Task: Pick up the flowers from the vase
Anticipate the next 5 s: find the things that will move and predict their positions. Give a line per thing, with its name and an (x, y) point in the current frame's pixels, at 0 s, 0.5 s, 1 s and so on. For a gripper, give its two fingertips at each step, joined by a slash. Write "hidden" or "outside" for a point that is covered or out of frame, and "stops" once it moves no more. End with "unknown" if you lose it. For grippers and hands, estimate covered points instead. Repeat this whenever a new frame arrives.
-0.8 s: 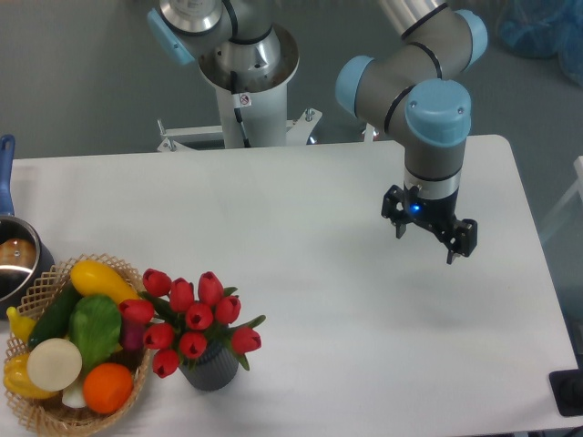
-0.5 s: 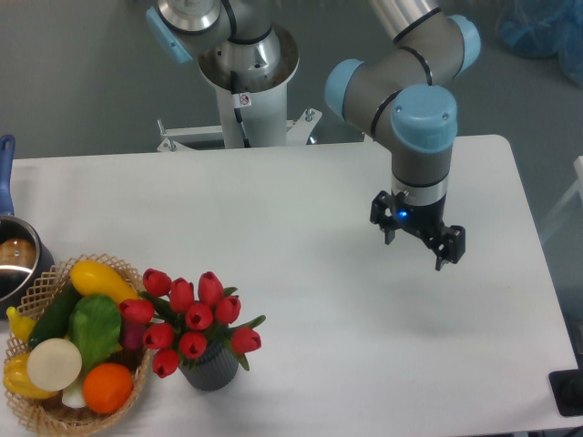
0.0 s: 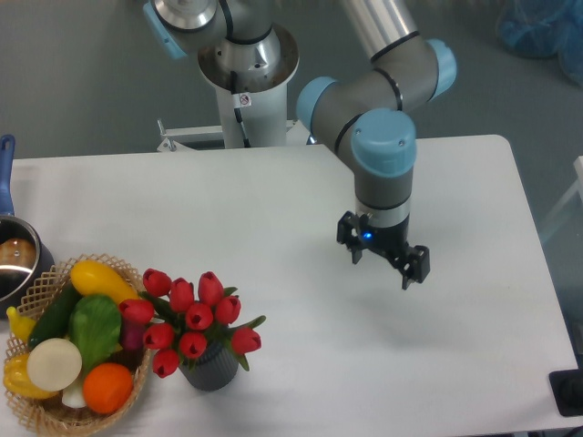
red tulip bouquet: (190, 323) (190, 323) (190, 323) (190, 323) (190, 323) (190, 323) (187, 323) (180, 323) (170, 321) (168, 310) (164, 291)
gripper: (402, 282)/(356, 259) (372, 304)/(328, 279) (305, 320)/(262, 292) (266, 298)/(223, 258) (254, 309)/(212, 266) (262, 338)/(221, 293) (231, 342)/(193, 294) (215, 339)/(181, 292) (198, 320)/(196, 316) (200, 312)/(200, 312) (202, 295)/(202, 295)

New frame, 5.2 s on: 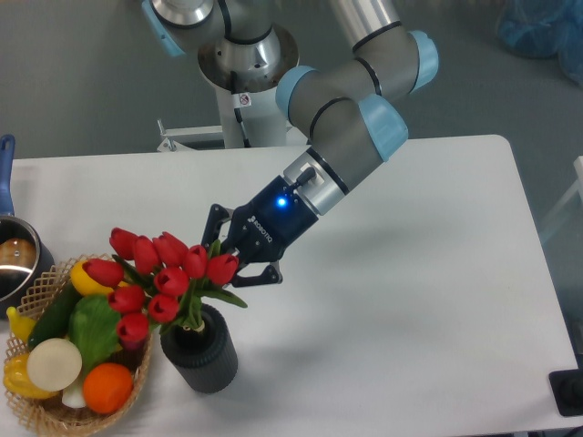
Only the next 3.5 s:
red tulip bouquet: (162, 285) (156, 271) (161, 255) (193, 243) (226, 231) (267, 222) (336, 229) (364, 234)
gripper: (196, 289)/(196, 289) (189, 280)/(189, 280) (192, 269)/(192, 269) (198, 248)/(198, 248) (216, 226)/(216, 226) (302, 234)/(302, 234) (370, 227)/(370, 227) (401, 235)/(401, 235)

